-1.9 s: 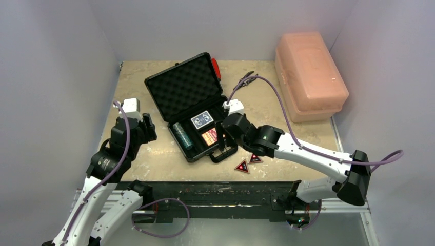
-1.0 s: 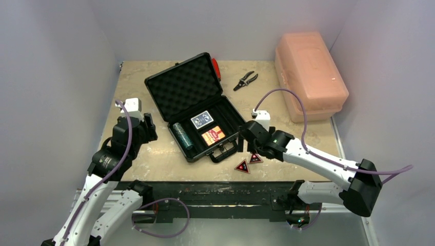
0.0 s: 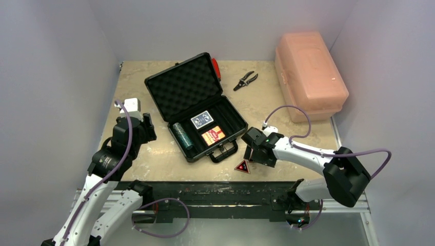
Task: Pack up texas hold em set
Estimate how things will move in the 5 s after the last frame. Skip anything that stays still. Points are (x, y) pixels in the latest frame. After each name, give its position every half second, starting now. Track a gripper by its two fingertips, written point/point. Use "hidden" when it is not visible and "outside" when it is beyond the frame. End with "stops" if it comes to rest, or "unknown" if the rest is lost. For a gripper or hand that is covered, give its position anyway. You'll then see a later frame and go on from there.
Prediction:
robot's right gripper: (250, 158)/(266, 164) (249, 156)/(266, 162) (248, 153)/(266, 160) (248, 153)/(265, 162) (247, 156)/(263, 163) (249, 157)/(263, 164) (249, 157)/(264, 163) (250, 157)/(262, 162) (250, 151)/(262, 156) (250, 141)/(263, 145) (242, 125)/(256, 128)

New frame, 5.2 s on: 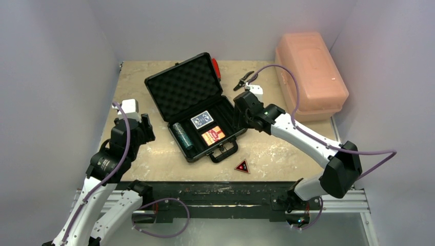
robot's right gripper: (236, 121)/(250, 122) (223, 116)/(236, 116) (213, 114)/(225, 112) (203, 115)/(215, 113) (201, 119)/(212, 117) (198, 117)/(210, 116) (199, 119)/(210, 118) (196, 120)/(212, 118) (194, 118)/(212, 116) (197, 109)/(216, 108) (216, 117)/(237, 116)

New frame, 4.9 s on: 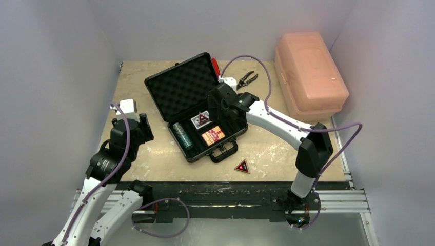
robot's right gripper: (213, 116)/(233, 115) (234, 129)/(254, 131) (232, 150)/(252, 150) (230, 163)/(249, 162) (232, 169)/(249, 167) (232, 168)/(248, 167) (233, 168)/(248, 167) (235, 167)/(248, 167) (236, 168)/(249, 168) (235, 164)/(248, 164) (224, 147)/(237, 148)

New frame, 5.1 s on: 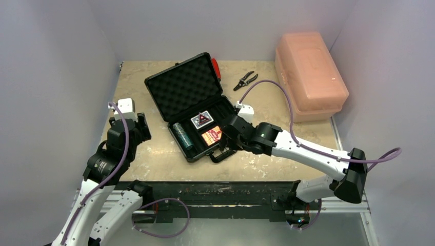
robot's right gripper: (221, 141)/(235, 143) (202, 127)/(214, 133) (210, 130)/(219, 138) (207, 132)/(214, 141) (210, 130)/(217, 140) (211, 127)/(218, 138) (205, 120)/(216, 133) (212, 117)/(218, 120) (218, 124)/(224, 124) (214, 128)/(219, 128) (212, 130)/(218, 129)

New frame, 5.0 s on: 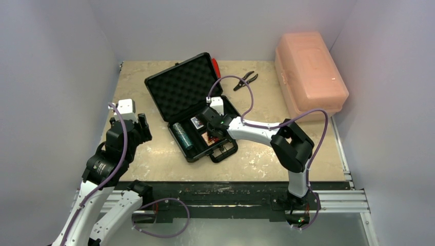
robot's left gripper: (134, 126)/(147, 124) (133, 126)/(146, 124) (133, 126)/(147, 124) (134, 112)/(155, 113) (140, 86)/(164, 87) (122, 70)/(142, 66) (123, 68)/(134, 63) (132, 77)/(139, 72) (137, 81)/(142, 78) (141, 83)/(147, 80) (143, 84)/(149, 81)
robot's right gripper: (212, 130)/(218, 129) (212, 130)/(218, 129) (213, 122)/(223, 121) (223, 131)/(239, 129) (229, 136)/(248, 134) (229, 142)/(248, 139) (229, 146)/(248, 142) (230, 149)/(248, 145) (228, 150)/(245, 146) (210, 129)/(225, 126) (199, 96)/(203, 97)

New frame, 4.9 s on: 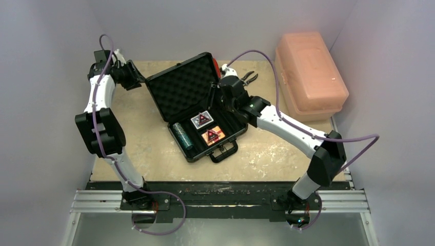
black poker case: (196, 108) (198, 110) (200, 113) (203, 118) (206, 123) (207, 124) stops
robot's left gripper: (143, 84)/(148, 81) (149, 83)/(154, 80) (159, 88)/(164, 86) (163, 96)/(168, 94) (167, 110)/(172, 108) (170, 117)/(175, 116) (170, 124)/(176, 122) (179, 122)/(184, 121) (198, 124)/(202, 125) (211, 130)/(211, 130) (213, 134)/(213, 134)
robot's right gripper: (201, 102)/(207, 103) (192, 85)/(192, 85) (189, 86)/(189, 86) (196, 98)/(196, 98) (206, 113)/(206, 113) (215, 125)/(215, 125) (228, 133)/(228, 133) (239, 142)/(243, 143) (237, 148)/(242, 149) (234, 152)/(238, 153) (233, 154)/(235, 154)

